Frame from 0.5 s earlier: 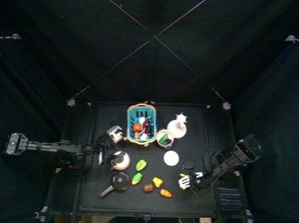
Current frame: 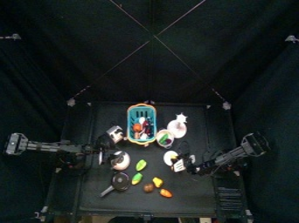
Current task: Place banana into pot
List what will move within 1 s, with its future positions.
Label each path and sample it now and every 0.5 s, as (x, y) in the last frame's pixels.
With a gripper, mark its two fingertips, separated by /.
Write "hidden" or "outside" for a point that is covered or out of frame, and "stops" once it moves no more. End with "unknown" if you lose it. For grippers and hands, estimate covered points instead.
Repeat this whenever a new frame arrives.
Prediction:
yellow toy banana: (172, 163) (166, 138) (162, 137)
right gripper: (174, 165)/(178, 162) (166, 141)/(171, 139) (162, 140)/(167, 138)

